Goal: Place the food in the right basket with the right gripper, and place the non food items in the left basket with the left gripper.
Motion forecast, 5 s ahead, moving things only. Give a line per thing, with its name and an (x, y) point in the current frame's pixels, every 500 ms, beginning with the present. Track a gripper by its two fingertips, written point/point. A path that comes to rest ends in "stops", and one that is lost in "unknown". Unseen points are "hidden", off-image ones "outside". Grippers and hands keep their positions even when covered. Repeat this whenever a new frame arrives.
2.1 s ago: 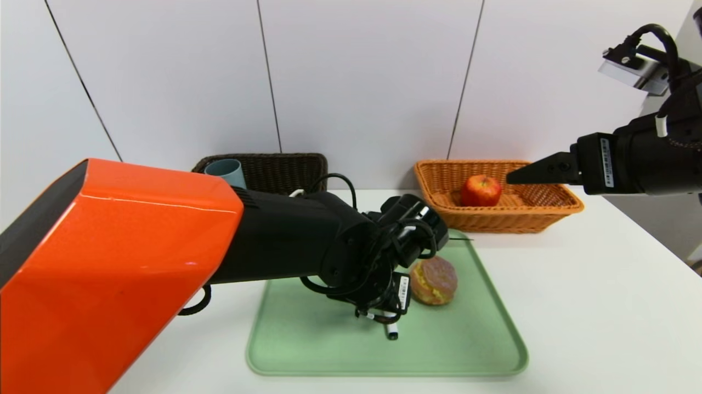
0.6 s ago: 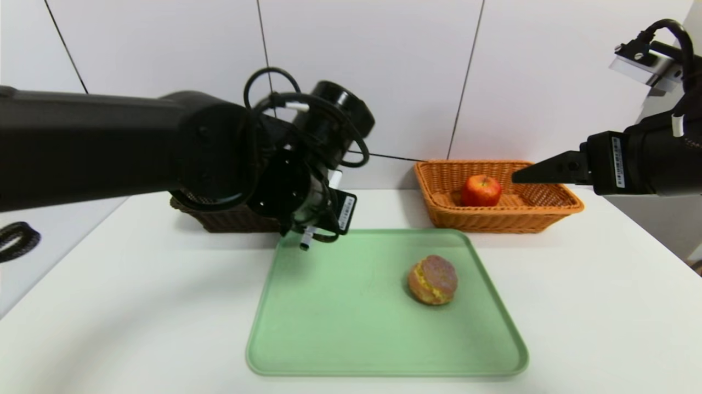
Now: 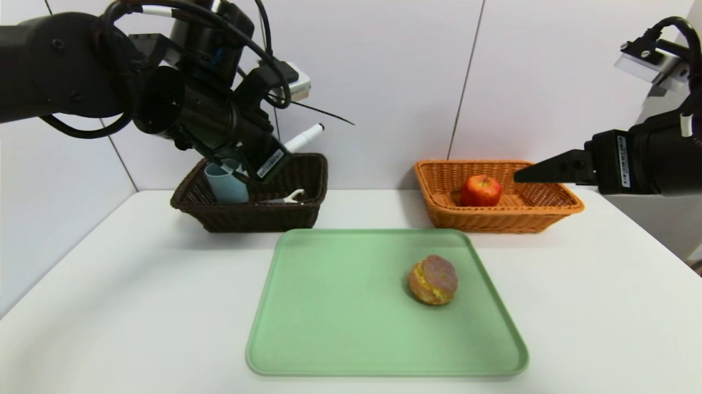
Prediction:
white marker pen: (286, 149) (285, 164) (284, 180) (283, 193) hidden hidden hidden hidden hidden hidden hidden
robot's left gripper: (280, 152)/(283, 155) (277, 147)/(279, 151) (279, 167)/(281, 171) (274, 167)/(284, 185) (265, 148)/(290, 175) (248, 158)/(296, 172) (227, 202)/(287, 219) (244, 220)/(300, 247) (247, 228)/(302, 258) (244, 234)/(298, 266) (244, 235)/(298, 268)
robot's right gripper: (522, 180)/(578, 181) (523, 180)/(581, 182) (526, 183)/(584, 185) (526, 182)/(582, 185) (526, 182)/(583, 185) (524, 183)/(580, 184) (499, 199)/(553, 194) (451, 240)/(503, 223) (420, 258)/(471, 240) (413, 276)/(462, 259) (407, 283)/(454, 266)

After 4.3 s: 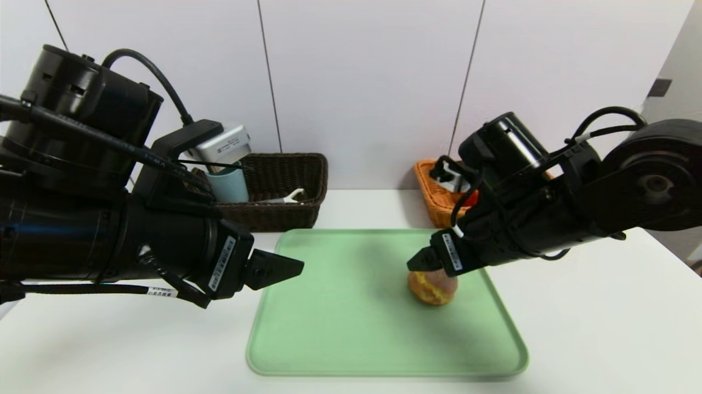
cream puff pastry: (433, 280) (434, 278) (436, 275) (438, 268) (462, 206) (479, 156) (468, 164) (456, 185) (455, 191) (454, 197) (449, 194)
robot's left gripper: (245, 233)/(299, 264) (244, 235)/(298, 267) (244, 235)/(298, 267) (243, 235)/(297, 267) (241, 235)/(296, 267) (244, 231)/(298, 262) (243, 232)/(297, 263) (242, 233)/(297, 264) (241, 232)/(296, 262) (237, 230)/(292, 261) (231, 226)/(287, 257)
robot's right gripper: (415, 269)/(465, 251) (411, 279)/(459, 262) (414, 284)/(447, 272) (422, 266)/(444, 259) (437, 196)/(461, 191) (468, 145)/(492, 143) (453, 159)/(473, 158) (447, 182)/(465, 180) (447, 183)/(465, 181) (443, 183)/(474, 180) (443, 173)/(482, 169)

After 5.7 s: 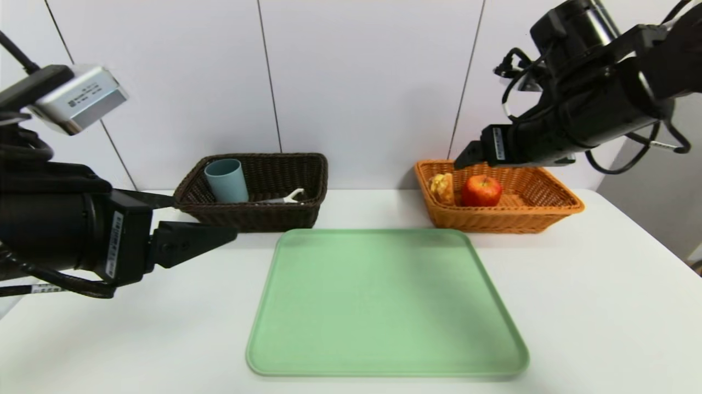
robot's left gripper: (168, 202)/(230, 226) (85, 229)/(159, 251) outside/(67, 315) outside/(5, 363) outside outside outside outside outside stops
robot's right gripper: (463, 169)/(517, 166) (573, 230)/(647, 218) outside outside outside outside outside outside outside outside outside

